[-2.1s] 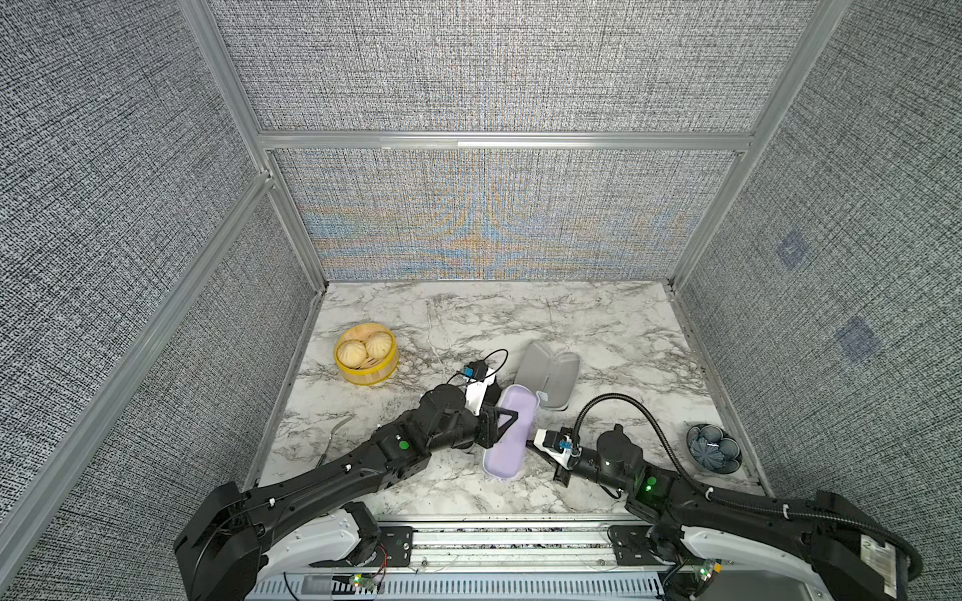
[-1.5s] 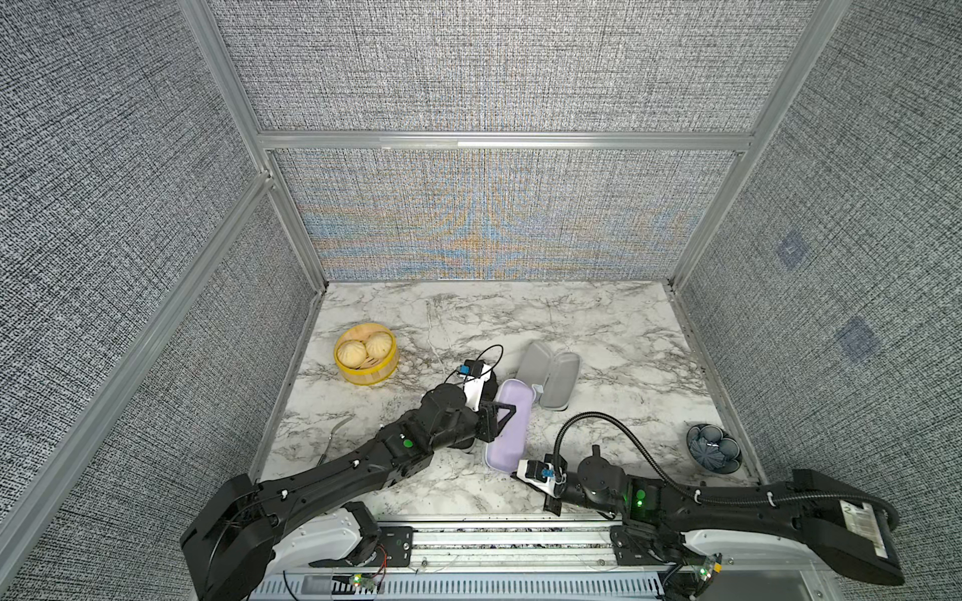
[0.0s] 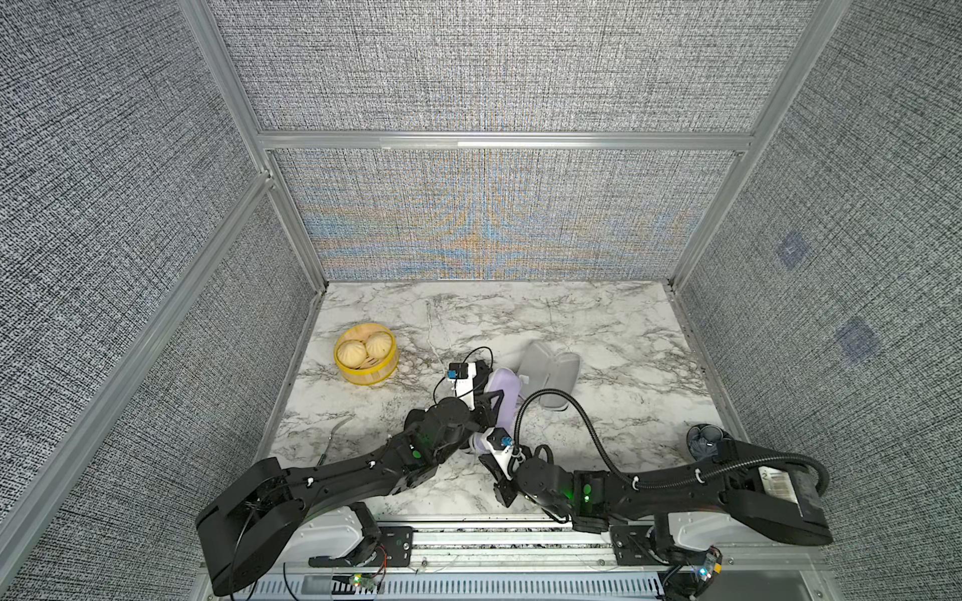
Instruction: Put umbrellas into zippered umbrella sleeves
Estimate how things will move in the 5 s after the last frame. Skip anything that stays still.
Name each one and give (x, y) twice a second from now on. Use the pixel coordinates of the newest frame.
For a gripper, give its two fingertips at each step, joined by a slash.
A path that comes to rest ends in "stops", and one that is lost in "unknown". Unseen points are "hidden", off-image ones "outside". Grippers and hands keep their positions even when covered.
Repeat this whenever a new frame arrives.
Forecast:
purple zippered sleeve: (498, 413) (499, 412) (501, 412) (519, 434) (520, 446) (517, 451) (525, 446) (532, 441) (528, 421) (520, 402) (519, 395)
robot's left gripper: (493, 391)/(502, 391) (488, 388)/(498, 389) (494, 390)/(503, 390) (513, 416)/(522, 416) (508, 426)/(525, 427) (505, 437)/(525, 439) (509, 441)/(532, 443) (532, 440)/(535, 440) (526, 400)/(532, 401) (514, 392)/(520, 393) (516, 384)/(522, 385)
robot's right gripper: (479, 459)/(480, 458) (477, 461)/(478, 460) (488, 458)/(489, 457) (531, 470)/(532, 470) (537, 471)/(538, 470) (535, 452)/(550, 444) (535, 448)/(552, 440) (537, 446)/(552, 438) (542, 452)/(554, 438) (511, 472)/(519, 452) (511, 453)/(516, 442)

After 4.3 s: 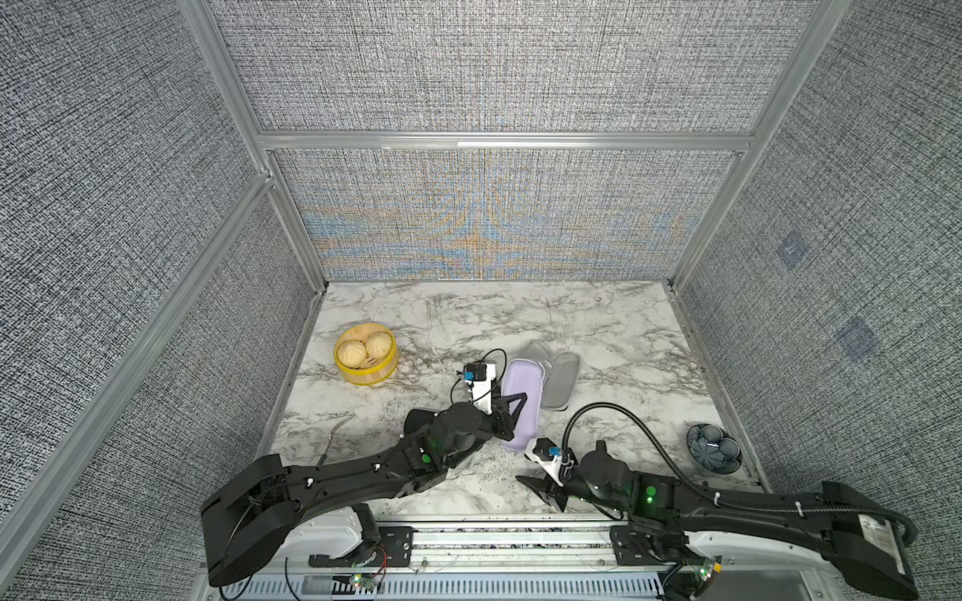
purple zippered sleeve: (520, 404) (519, 398) (519, 393) (519, 393) (521, 401) (524, 416) (526, 431) (532, 436) (539, 433) (546, 430) (548, 431)
robot's left gripper: (518, 392)/(524, 393) (517, 386)/(523, 387) (515, 382)/(521, 382) (516, 381)/(522, 381) (518, 390)/(524, 390) (523, 417)/(529, 417) (522, 435)/(532, 433) (519, 437)/(544, 435) (496, 431)/(525, 430) (502, 414)/(533, 413) (516, 403)/(544, 405)
robot's right gripper: (517, 476)/(527, 456) (507, 460)/(514, 445) (512, 449)/(519, 437) (518, 439)/(519, 438) (517, 448)/(517, 448) (533, 469)/(533, 469) (536, 480)/(536, 480) (546, 474)/(546, 474) (560, 466)/(560, 466) (576, 461)/(577, 461) (579, 459)/(580, 459)

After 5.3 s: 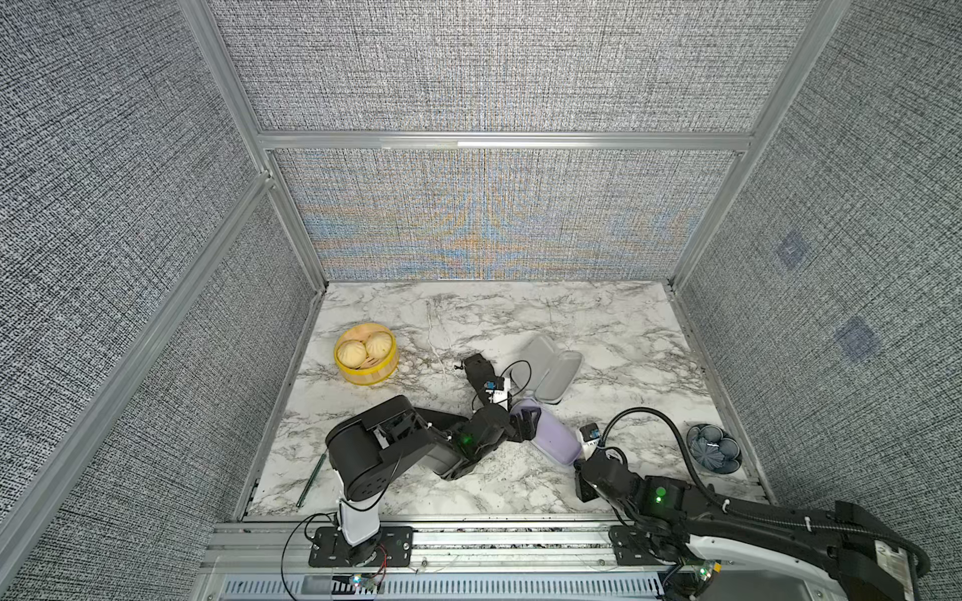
purple zippered sleeve: (547, 433) (543, 434) (540, 437) (538, 439) (534, 442) (534, 440) (538, 437) (538, 439) (532, 442) (517, 446) (531, 446)
robot's left gripper: (513, 410)/(539, 412) (514, 413)/(533, 414) (518, 411)/(535, 413) (520, 410)/(536, 411) (512, 417)/(526, 417) (502, 428)/(526, 429) (498, 413)/(530, 419) (504, 419)/(524, 423) (513, 424)/(525, 426) (506, 429)/(517, 430) (500, 428)/(530, 434)
robot's right gripper: (575, 463)/(576, 463) (566, 471)/(566, 471) (562, 481)/(563, 481) (548, 484)/(548, 484) (537, 484)/(537, 483) (559, 472)/(559, 471) (567, 465)/(567, 465) (561, 471)/(561, 471) (533, 468)/(534, 468) (512, 462)/(512, 462) (534, 476)/(534, 476)

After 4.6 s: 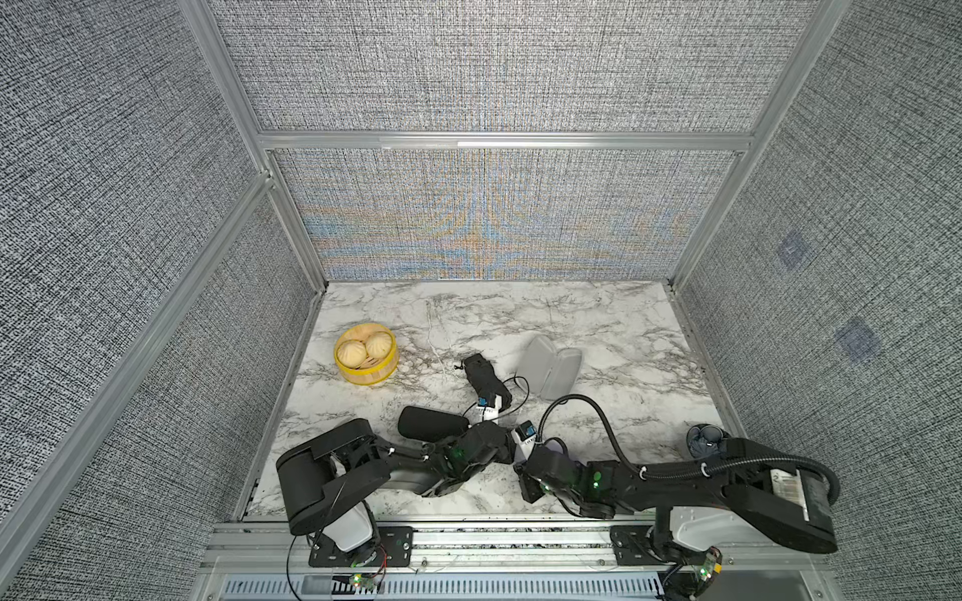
purple zippered sleeve: (514, 446) (536, 446) (553, 446) (554, 447) (550, 448) (540, 448) (536, 446) stops
robot's left gripper: (508, 431)/(519, 433) (502, 419)/(537, 427) (525, 418)/(557, 433) (546, 429)/(568, 440) (546, 434)/(561, 440) (534, 431)/(548, 434) (532, 428)/(544, 430) (524, 425)/(535, 425) (509, 419)/(533, 421) (502, 406)/(532, 410) (495, 410)/(523, 413)
robot's right gripper: (516, 466)/(516, 466) (540, 478)/(541, 478) (565, 477)/(566, 477) (563, 475)/(564, 475) (554, 485)/(555, 484) (543, 495)/(543, 495) (537, 495)/(538, 495) (519, 487)/(520, 487) (544, 486)/(544, 486) (564, 475)/(565, 475) (568, 468)/(569, 468)

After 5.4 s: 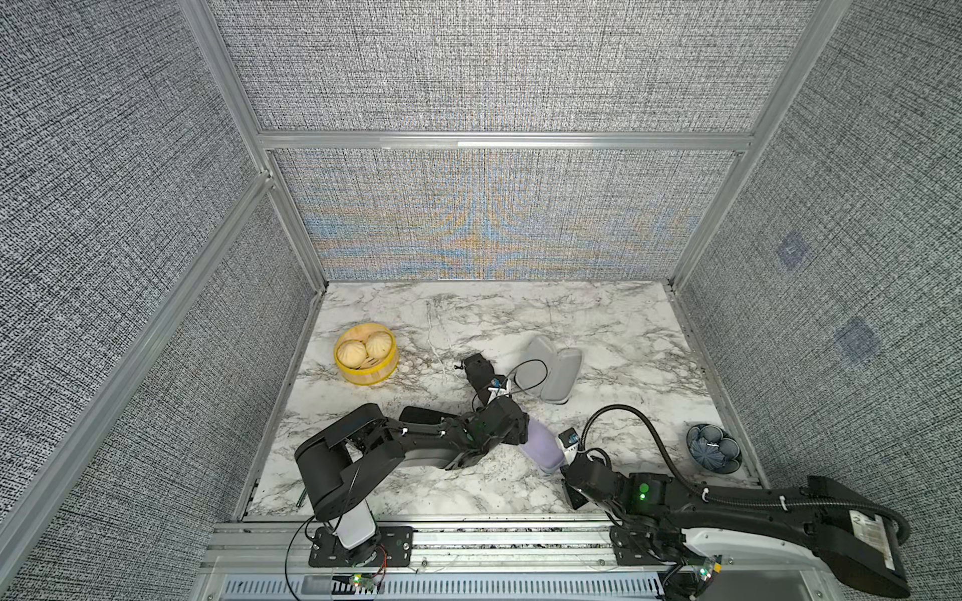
robot's left gripper: (500, 415)/(528, 418) (502, 417)/(520, 419) (505, 417)/(521, 418) (507, 421)/(521, 422) (502, 431)/(514, 432) (500, 445)/(509, 446) (486, 449)/(500, 452) (463, 417)/(501, 423) (460, 387)/(498, 387) (471, 387)/(508, 387) (473, 382)/(500, 382)
robot's right gripper: (562, 471)/(562, 471) (555, 482)/(555, 482) (542, 485)/(543, 485) (535, 483)/(536, 483) (549, 484)/(550, 484) (560, 481)/(565, 478) (557, 473)/(573, 463) (540, 435)/(574, 417) (540, 384)/(575, 375) (553, 381)/(588, 377) (551, 384)/(582, 382)

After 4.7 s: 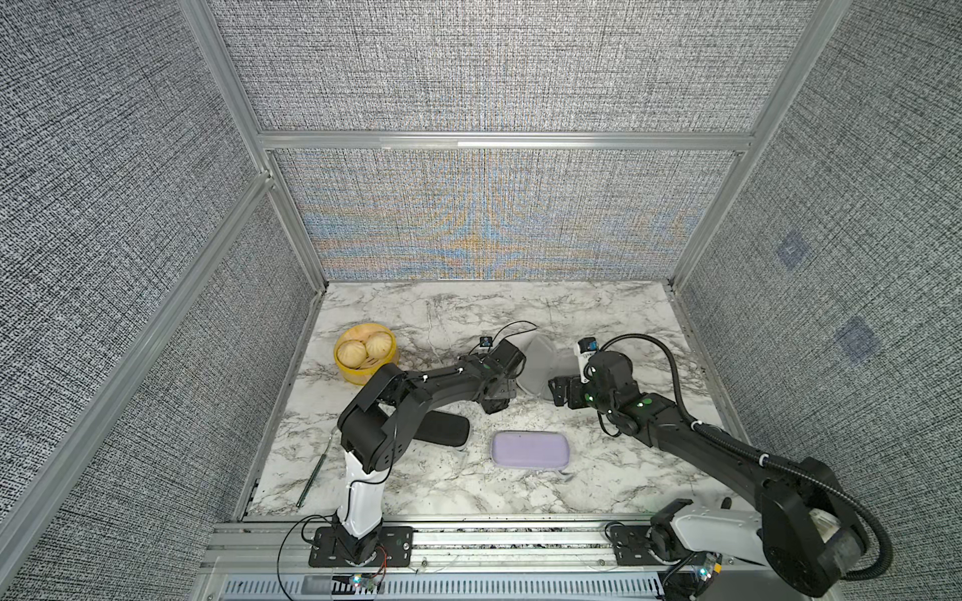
gray zippered sleeve: (549, 370) (546, 368) (535, 362) (536, 361) (535, 361) (531, 361) (528, 359) (525, 360) (526, 365) (523, 376) (520, 380)
black folded umbrella: (487, 383) (487, 383) (481, 379) (500, 369) (522, 365) (525, 365) (526, 361) (524, 358) (520, 365) (513, 377) (510, 379)
robot's left gripper: (470, 384)/(505, 383) (475, 381)/(498, 382) (468, 374)/(488, 375) (488, 361)/(506, 362) (515, 361)/(532, 363) (513, 363)/(530, 365) (512, 356)/(528, 358) (509, 356)/(524, 359) (508, 367)/(523, 369) (503, 386)/(519, 387) (500, 386)/(516, 387)
robot's right gripper: (551, 383)/(585, 379) (551, 381)/(581, 380) (539, 365)/(563, 362) (544, 357)/(572, 353) (551, 363)/(579, 361) (551, 366)/(578, 364) (547, 366)/(573, 365) (542, 369)/(567, 367) (542, 366)/(563, 365) (526, 370)/(539, 369) (529, 364)/(540, 363)

